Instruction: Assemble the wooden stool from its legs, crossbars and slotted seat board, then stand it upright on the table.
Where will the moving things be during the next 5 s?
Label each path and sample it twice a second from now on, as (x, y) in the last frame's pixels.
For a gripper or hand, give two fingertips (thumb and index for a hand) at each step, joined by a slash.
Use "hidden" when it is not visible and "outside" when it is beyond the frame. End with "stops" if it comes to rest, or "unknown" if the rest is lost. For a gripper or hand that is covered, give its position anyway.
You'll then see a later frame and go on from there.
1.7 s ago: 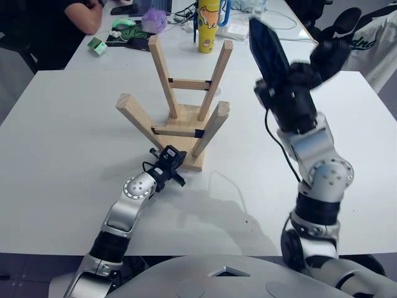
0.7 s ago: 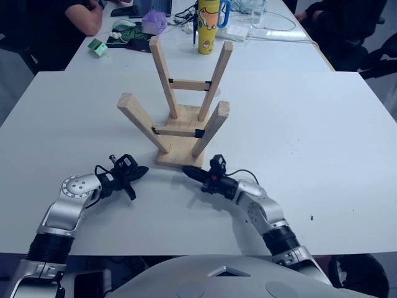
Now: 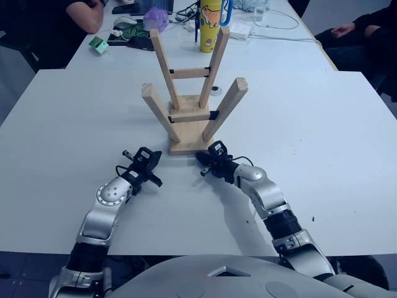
wooden stool: (191, 107) (191, 105) (190, 104) (191, 104) (193, 103) (194, 103) (193, 103) (192, 101) (208, 109) (216, 116) (218, 116)
left gripper: (159, 151)/(162, 152) (126, 107)/(129, 107) (110, 73)/(113, 73) (116, 68)/(119, 68) (130, 71)/(133, 71) (149, 98)/(151, 99) (163, 142)/(164, 144) (169, 154)/(170, 156) (171, 137)/(172, 140) (165, 143)/(167, 144) (168, 146)/(171, 147)
right gripper: (195, 155)/(197, 153) (266, 107)/(269, 105) (299, 69)/(303, 69) (275, 75)/(278, 74) (251, 88)/(254, 87) (236, 95)/(239, 93) (227, 106)/(228, 104) (209, 117)/(211, 115) (197, 136)/(199, 133) (244, 162)/(246, 160) (263, 147)/(266, 146)
hand on the right: (333, 30)/(331, 34) (339, 29)/(337, 34) (343, 30)/(341, 34) (344, 31)/(341, 36) (345, 34)/(342, 38) (345, 35)/(342, 40) (345, 36)/(342, 40) (345, 36)/(342, 41) (346, 37)/(344, 42) (342, 37)/(340, 42) (358, 33)/(356, 38)

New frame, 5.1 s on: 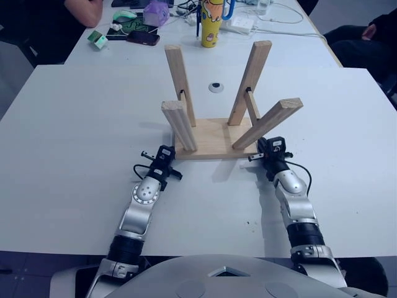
wooden stool: (219, 116) (217, 115) (221, 109) (222, 100) (211, 104) (207, 109) (207, 107) (208, 101) (208, 94) (187, 86) (171, 83)
left gripper: (171, 145)/(174, 147) (169, 145)/(172, 147) (167, 134)/(170, 136) (163, 117)/(166, 119) (155, 104)/(158, 105) (149, 105)/(152, 106) (150, 133)/(153, 134) (153, 128)/(156, 129) (155, 124)/(158, 125) (174, 86)/(178, 87) (161, 69)/(164, 70)
right gripper: (259, 138)/(262, 137) (256, 142)/(259, 141) (256, 142)/(259, 141) (258, 132)/(262, 130) (264, 108)/(267, 106) (264, 106)/(267, 105) (255, 132)/(258, 131) (254, 127)/(257, 126) (253, 123)/(256, 121) (242, 71)/(245, 70) (216, 84)/(221, 82)
hand on the right: (364, 32)/(362, 37) (355, 32)/(353, 37) (349, 33)/(346, 38) (349, 34)/(347, 39) (354, 38)/(352, 44) (358, 43)/(356, 49) (358, 40)/(356, 46) (359, 34)/(356, 39) (359, 27)/(357, 32) (353, 26)/(350, 32) outside

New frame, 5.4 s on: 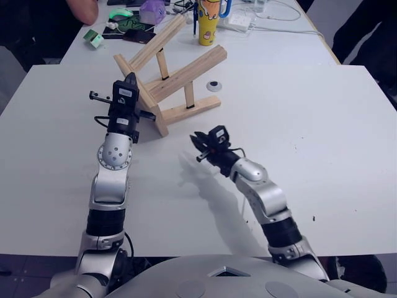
wooden stool: (166, 84) (167, 84) (167, 84) (167, 84) (166, 85) (177, 81) (187, 77) (185, 79) (185, 79) (185, 79) (187, 83)
left gripper: (131, 73)/(134, 73) (132, 67)/(135, 68) (142, 70)/(145, 71) (147, 73)/(150, 74) (130, 72)/(133, 73) (144, 79)/(147, 81) (163, 90)/(165, 93) (166, 108)/(169, 111) (177, 119)/(179, 121) (168, 116)/(170, 118) (153, 110)/(157, 114)
right gripper: (190, 135)/(195, 132) (165, 131)/(180, 123) (159, 129)/(178, 117) (163, 133)/(180, 122) (154, 137)/(171, 123) (159, 138)/(176, 123) (171, 137)/(189, 123) (188, 131)/(207, 119) (179, 115)/(199, 106) (185, 114)/(198, 109) (196, 116)/(208, 110)

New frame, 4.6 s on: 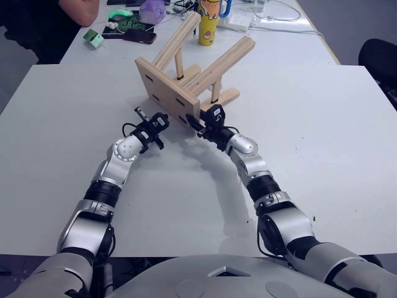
wooden stool: (185, 79) (187, 85) (189, 90) (192, 91) (196, 89) (200, 86) (210, 81) (224, 73) (238, 66) (239, 59) (226, 58)
left gripper: (166, 115)/(168, 117) (149, 108)/(154, 113) (133, 102)/(140, 109) (130, 94)/(136, 101) (135, 85)/(137, 92) (141, 77)/(139, 83) (135, 69)/(133, 76) (121, 62)/(121, 71) (107, 54)/(110, 66) (113, 73)/(116, 81) (124, 91)/(125, 94)
right gripper: (186, 114)/(198, 110) (198, 116)/(211, 110) (210, 118)/(223, 110) (222, 111)/(234, 106) (234, 98)/(245, 98) (246, 85)/(255, 90) (261, 69)/(265, 81) (279, 53)/(275, 71) (296, 36)/(284, 62) (298, 16)/(284, 43) (275, 74)/(270, 91)

